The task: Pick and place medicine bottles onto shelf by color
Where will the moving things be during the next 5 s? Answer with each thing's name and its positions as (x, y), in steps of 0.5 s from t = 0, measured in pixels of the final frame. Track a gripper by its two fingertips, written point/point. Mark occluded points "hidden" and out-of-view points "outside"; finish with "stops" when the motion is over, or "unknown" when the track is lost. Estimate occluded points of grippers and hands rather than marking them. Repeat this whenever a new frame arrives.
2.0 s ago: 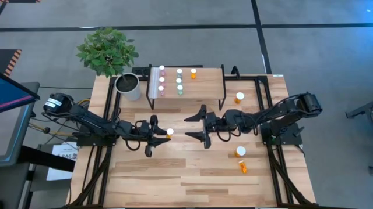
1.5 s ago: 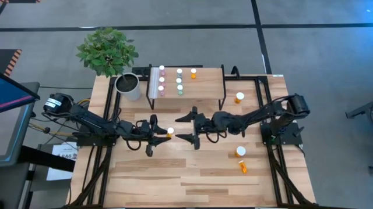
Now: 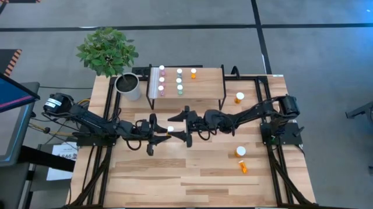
small orange medicine bottle with white cap: (170, 131) (170, 131) (170, 131) (170, 131) (170, 131) (170, 131) (170, 130) (170, 127) (174, 119) (182, 108) (192, 95)
robot's left gripper: (172, 132)/(171, 136) (172, 132)/(171, 136) (172, 132)/(171, 136) (172, 133)/(171, 137) (172, 132)/(171, 136) (172, 132)/(171, 137) (171, 129)/(172, 138) (171, 128)/(172, 139) (165, 129)/(166, 139) (164, 128)/(166, 139) (164, 125)/(167, 135)
robot's right gripper: (168, 133)/(168, 120) (168, 135)/(168, 122) (168, 135)/(168, 123) (168, 133)/(168, 124) (168, 131)/(168, 126) (168, 131)/(168, 126) (168, 131)/(168, 125) (168, 128)/(168, 123) (172, 121)/(172, 115) (179, 111)/(180, 105) (194, 96)/(195, 91)

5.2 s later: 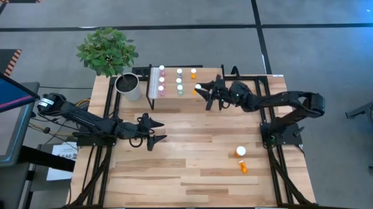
small orange medicine bottle with white cap: (196, 89) (192, 87) (194, 83) stops
robot's right gripper: (194, 90)/(196, 85) (190, 86)/(192, 81) (191, 83)/(193, 78) (191, 83)/(194, 78) (189, 84)/(192, 79) (190, 82)/(193, 78) (190, 83)/(193, 78) (191, 84)/(195, 77) (200, 90)/(204, 82) (224, 125)/(227, 117) (237, 157)/(240, 149)

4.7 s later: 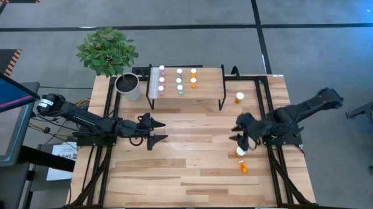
small orange medicine bottle with white cap: (242, 167) (242, 167) (242, 167) (242, 167) (242, 167) (242, 167) (240, 167) (238, 168) (236, 168) (222, 162) (208, 156)
robot's left gripper: (166, 125)/(168, 135) (165, 131)/(166, 141) (163, 139)/(163, 150) (163, 140)/(163, 151) (163, 140)/(163, 151) (162, 140)/(163, 151) (162, 140)/(163, 151) (162, 140)/(163, 151) (162, 140)/(163, 151) (163, 140)/(163, 151) (163, 143)/(161, 155)
robot's right gripper: (230, 138)/(232, 131) (242, 165)/(246, 157) (250, 174)/(256, 168) (247, 171)/(253, 165) (243, 171)/(249, 165) (243, 174)/(249, 168) (244, 173)/(248, 168) (244, 172)/(248, 169) (238, 175)/(241, 171) (221, 169)/(224, 165) (196, 168)/(197, 162)

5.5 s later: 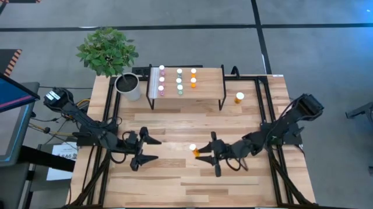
small orange medicine bottle with white cap: (195, 150) (196, 146) (197, 142) (193, 146) (188, 148) (184, 148) (183, 148) stops
robot's left gripper: (162, 144)/(159, 157) (169, 138)/(167, 151) (182, 139)/(180, 151) (182, 146)/(179, 160) (184, 143)/(183, 157) (184, 143)/(183, 156) (183, 140)/(184, 153) (184, 143)/(184, 154) stops
robot's right gripper: (195, 157)/(195, 152) (197, 148)/(197, 143) (197, 145)/(197, 140) (193, 155)/(192, 150) (186, 155)/(186, 150) (184, 156)/(184, 150) stops

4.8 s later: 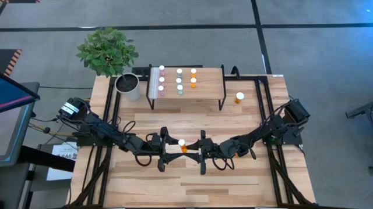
robot's right gripper: (182, 153)/(183, 148) (182, 153)/(182, 148) (182, 155)/(182, 149) (183, 158)/(183, 151) (184, 162)/(184, 151) (184, 159)/(184, 148) (183, 157)/(184, 147) (184, 158)/(185, 147) (199, 152)/(198, 140) (188, 152)/(188, 141) (183, 153)/(183, 142)

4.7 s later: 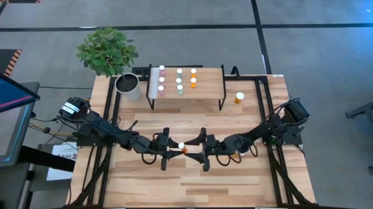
robot's right gripper: (184, 153)/(184, 142) (182, 150)/(183, 139) (178, 150)/(178, 139) (176, 151)/(177, 140) (176, 150)/(177, 142) (177, 150)/(177, 143) (177, 151)/(178, 144) (178, 151)/(178, 146) (180, 152)/(180, 147) stops

